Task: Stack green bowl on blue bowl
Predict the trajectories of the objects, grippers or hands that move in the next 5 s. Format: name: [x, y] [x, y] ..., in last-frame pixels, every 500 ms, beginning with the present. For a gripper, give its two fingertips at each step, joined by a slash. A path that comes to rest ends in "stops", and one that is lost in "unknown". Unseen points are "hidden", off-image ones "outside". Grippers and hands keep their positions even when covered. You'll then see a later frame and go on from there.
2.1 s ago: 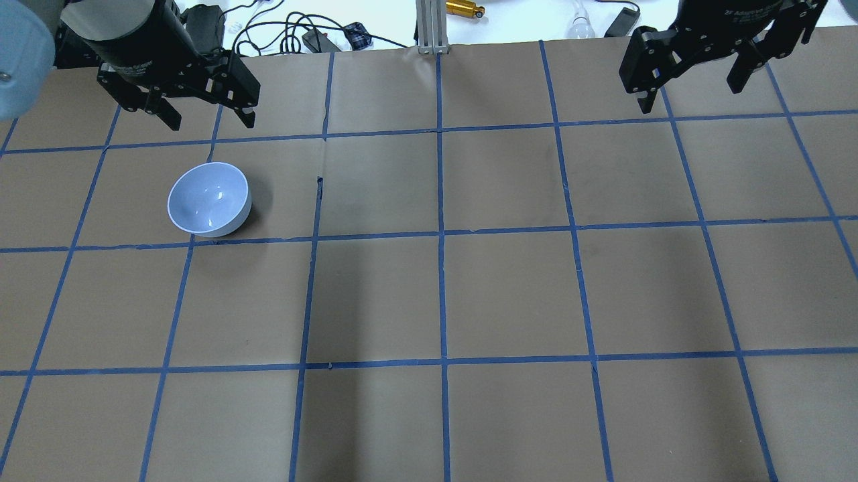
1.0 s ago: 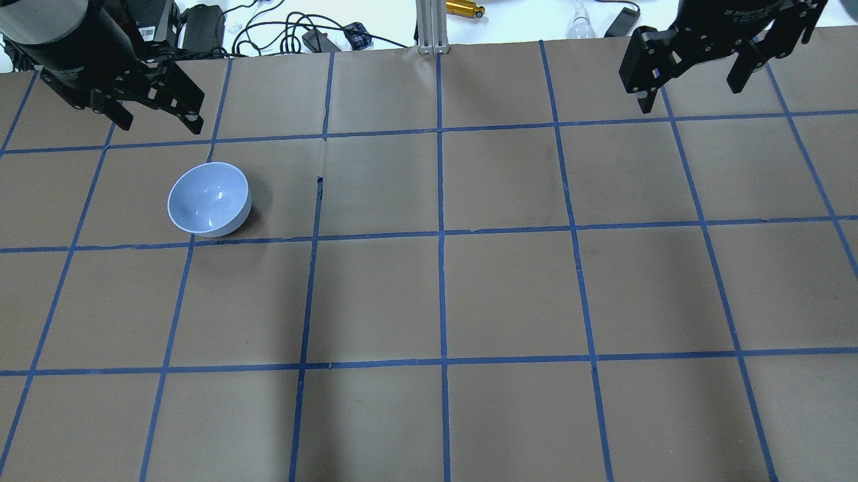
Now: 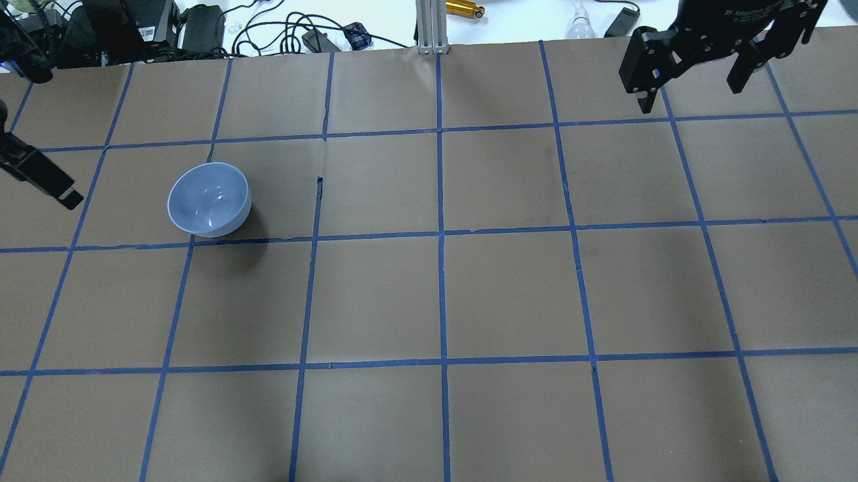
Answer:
robot's left gripper: [18, 186]/[66, 215] outside outside outside outside outside outside outside outside outside outside

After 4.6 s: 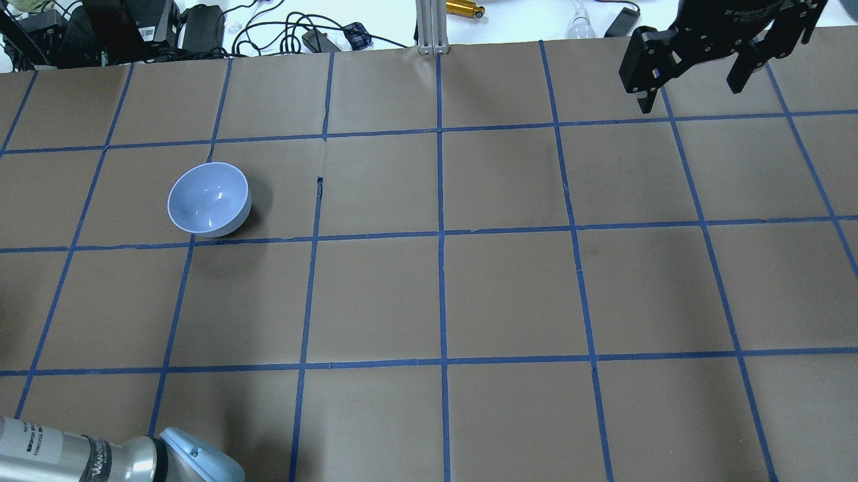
green bowl: hidden hidden hidden hidden hidden hidden [4, 158] [88, 138] [140, 143] [185, 151] [192, 168]
robot's left gripper: outside outside outside outside outside outside outside [94, 179]/[94, 181] [177, 191]/[177, 193] [190, 195]/[190, 198] [191, 208]/[191, 211]

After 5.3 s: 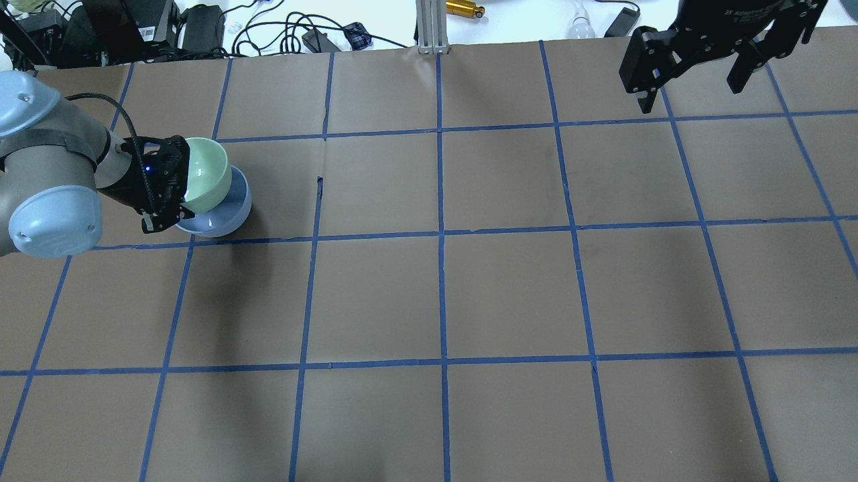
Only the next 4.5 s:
green bowl: [196, 175] [207, 193] stops
robot's left gripper: [194, 213]/[194, 216] [197, 204]/[197, 223] [188, 173]/[192, 222] [190, 138]/[210, 184] [212, 119]/[255, 151] [210, 126]/[273, 141] [192, 144]/[264, 146] [193, 158]/[267, 154] stops

